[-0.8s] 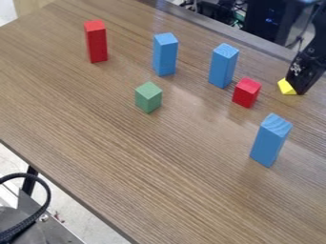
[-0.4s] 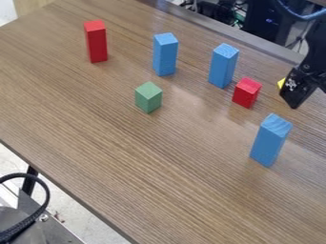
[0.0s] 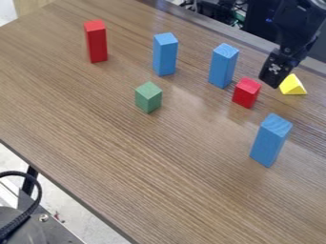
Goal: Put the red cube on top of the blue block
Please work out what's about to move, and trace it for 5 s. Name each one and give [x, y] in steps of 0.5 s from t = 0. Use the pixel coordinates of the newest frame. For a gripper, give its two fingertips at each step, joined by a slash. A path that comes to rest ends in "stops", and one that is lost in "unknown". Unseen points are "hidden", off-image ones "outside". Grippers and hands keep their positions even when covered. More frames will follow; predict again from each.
red cube: [247, 93] [247, 93] [247, 93] [247, 93] [244, 95] [243, 77] [244, 45] [244, 12] [236, 17] [225, 30] [223, 35]
black robot gripper: [268, 85]/[289, 62] [260, 85]/[279, 61] [252, 90]/[269, 67] [245, 97]/[261, 74] [241, 102]/[251, 86] [241, 83]/[248, 72] [242, 48]/[248, 39] [243, 14]/[249, 7] [234, 19]/[240, 9] [223, 32]/[230, 20] [220, 37]/[228, 26]

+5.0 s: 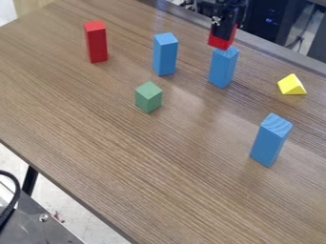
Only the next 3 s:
red cube: [223, 35] [225, 40] [227, 43] stops
black robot gripper: [220, 37]/[228, 26] [222, 42]/[230, 31] [224, 45]/[232, 34] [225, 45]/[233, 33] [227, 44]/[234, 33] [228, 47]/[237, 31] [230, 50]/[239, 29]

